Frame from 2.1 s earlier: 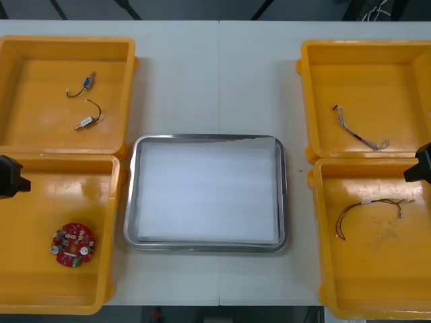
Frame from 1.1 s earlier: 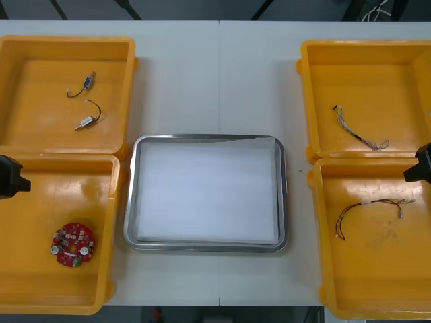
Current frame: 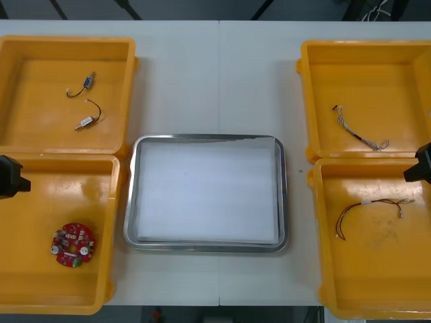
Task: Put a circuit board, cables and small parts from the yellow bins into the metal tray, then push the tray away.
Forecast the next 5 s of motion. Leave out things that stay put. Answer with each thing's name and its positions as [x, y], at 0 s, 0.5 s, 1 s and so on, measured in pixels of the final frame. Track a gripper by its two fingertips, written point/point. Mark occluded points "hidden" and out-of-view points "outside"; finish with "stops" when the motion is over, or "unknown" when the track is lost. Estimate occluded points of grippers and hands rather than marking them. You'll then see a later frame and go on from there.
robot's left gripper: [28, 187]/[2, 192] [28, 187]/[2, 192] [28, 187]/[2, 192] [28, 187]/[2, 192] [28, 187]/[2, 192] [28, 187]/[2, 192] [28, 187]/[2, 192] [28, 187]/[2, 192] [32, 202]/[6, 206] [35, 225]/[12, 221] [56, 237]/[35, 232]
robot's right gripper: [405, 178]/[429, 179] [405, 178]/[429, 179] [405, 178]/[429, 179] [405, 178]/[429, 179] [405, 178]/[429, 179] [405, 178]/[429, 179] [405, 178]/[429, 179] [405, 178]/[429, 179] [404, 192]/[428, 190] [402, 204]/[416, 190] [369, 198]/[377, 179]

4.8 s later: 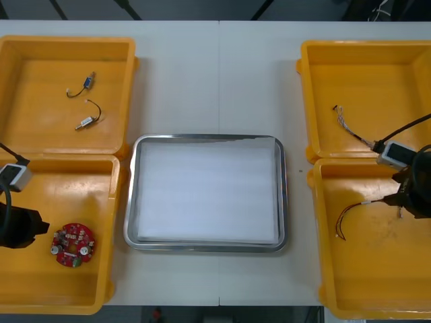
red circuit board: [73, 245] [73, 245] [73, 245] [73, 245] [73, 245] [73, 245] [73, 245] [73, 245] [70, 242] [52, 224] [54, 207]
multicoloured cable harness: [370, 209] [370, 209] [370, 209] [370, 209] [370, 209] [369, 215] [365, 212] [372, 210] [393, 201] [397, 175] [397, 159]
robot's left gripper: [48, 227]/[27, 223] [58, 238]/[38, 231] [61, 247]/[42, 240] [64, 250]/[45, 242] [63, 250]/[44, 241] [65, 253]/[47, 243] [69, 251]/[50, 242] [68, 251]/[56, 245] [65, 250]/[59, 247] [46, 232]/[39, 230] [31, 211]/[23, 209]
robot's right gripper: [383, 200]/[391, 181] [367, 206]/[374, 186] [364, 210]/[371, 191] [370, 211]/[376, 191] [367, 216]/[372, 196] [365, 215]/[369, 201] [366, 208]/[366, 208] [382, 208]/[382, 207] [406, 208]/[406, 208] [413, 202]/[413, 202] [397, 160]/[397, 160]

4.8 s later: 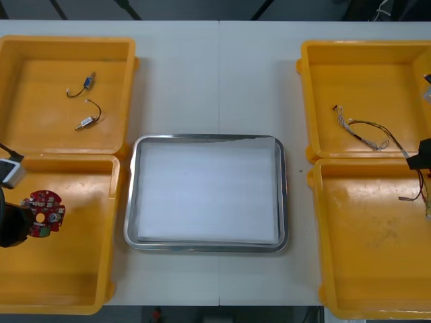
red circuit board: [42, 213] [73, 198] [105, 183] [137, 190] [156, 199] [162, 206] [165, 212] stops
multicoloured cable harness: [399, 159] [393, 159] [386, 159] [384, 159] [384, 159] [384, 159] [384, 159] [384, 159] [381, 161] [360, 171] [314, 187]
robot's left gripper: [32, 221]/[25, 219] [39, 203]/[31, 202] [83, 188]/[75, 188] [134, 202]/[127, 204] [150, 211]/[143, 212] [159, 216]/[152, 217] [159, 221]/[151, 222] [168, 214]/[146, 215] [165, 188]/[141, 193] [137, 143]/[113, 156] [99, 111]/[77, 128]
robot's right gripper: [408, 165]/[408, 165] [388, 161]/[388, 161] [391, 162]/[391, 162] [390, 162]/[391, 162] [390, 162]/[391, 162] [390, 162]/[391, 162] [390, 162]/[391, 162] [390, 162]/[391, 162] [390, 163]/[390, 163] [372, 172]/[372, 172] [323, 192]/[323, 191]

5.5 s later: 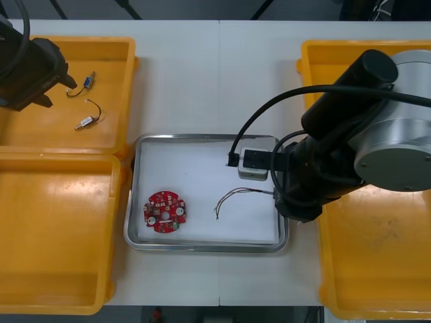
multicoloured cable harness: [267, 199] [234, 209] [228, 221] stops
blue solenoid with wire: [84, 85] [84, 85] [84, 85] [84, 85] [84, 85] hidden hidden hidden hidden [77, 79] [60, 70]
robot's left gripper: [73, 86]/[52, 102] [54, 61]/[32, 72] [48, 47]/[25, 51] [68, 47]/[48, 51] [89, 60]/[70, 62] [99, 73]/[81, 73] [105, 83]/[88, 84] [102, 80]/[96, 79] [104, 83]/[98, 83] [90, 70]/[83, 70] [75, 68]/[68, 68]
robot's right gripper: [275, 196]/[275, 195] [236, 203]/[236, 203] [231, 218]/[231, 218] [231, 225]/[231, 203] [237, 210]/[238, 188] [263, 186]/[274, 167] [316, 156]/[338, 146] [351, 148]/[377, 147] [376, 138]/[401, 138] [389, 119]/[412, 118] [378, 114]/[397, 108]

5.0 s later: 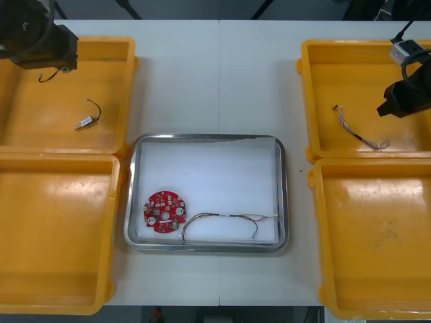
blue solenoid with wire: [60, 70] [68, 78] [90, 103] hidden hidden hidden hidden hidden [162, 173] stops
grey twisted cable: [358, 133] [358, 133] [358, 133] [358, 133] [361, 132] [372, 124] [389, 111] [399, 103] [397, 98] [371, 106] [335, 118]
robot's left gripper: [75, 68]/[68, 68] [83, 66]/[75, 68] [104, 94]/[96, 97] [127, 123]/[120, 127] [160, 148]/[153, 150] [167, 162]/[160, 163] [167, 166]/[160, 167] [177, 166]/[156, 168] [165, 141]/[141, 148] [120, 112]/[95, 112] [81, 86]/[59, 98]
robot's right gripper: [378, 114]/[397, 108] [362, 132]/[378, 123] [355, 142]/[370, 132] [353, 146]/[368, 137] [360, 141]/[361, 141] [370, 132]/[370, 132] [393, 119]/[393, 118] [405, 110]/[406, 109] [400, 106]/[401, 105] [387, 108]/[387, 107] [338, 125]/[339, 125]

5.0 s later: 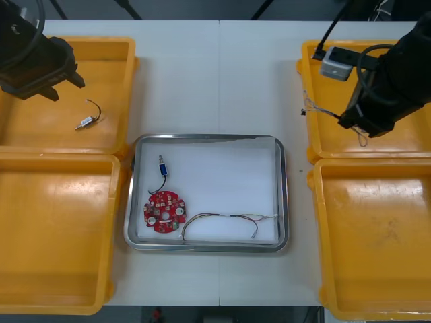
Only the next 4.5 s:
grey twisted cable: [335, 118] [262, 144] [237, 165] [235, 176] [232, 181] [230, 184] stops
silver solenoid with wire: [89, 119] [89, 119] [89, 119] [89, 119] [89, 119] [89, 120] [89, 121] [88, 122] [81, 118] [77, 112]
robot's left gripper: [81, 86]/[59, 98] [51, 82]/[44, 104] [57, 92]/[54, 113] [72, 99]/[74, 118] [88, 116]/[88, 135] [90, 117]/[91, 135] [92, 122]/[92, 137] [91, 126]/[91, 131] [83, 120]/[80, 125] [72, 114]/[68, 119]
robot's right gripper: [338, 125]/[339, 125] [265, 151]/[265, 151] [241, 173]/[241, 172] [239, 177]/[239, 176] [237, 182]/[237, 175] [245, 185]/[243, 165] [274, 167]/[279, 147] [313, 136]/[327, 122] [347, 122]/[366, 114] [387, 136]/[409, 132]

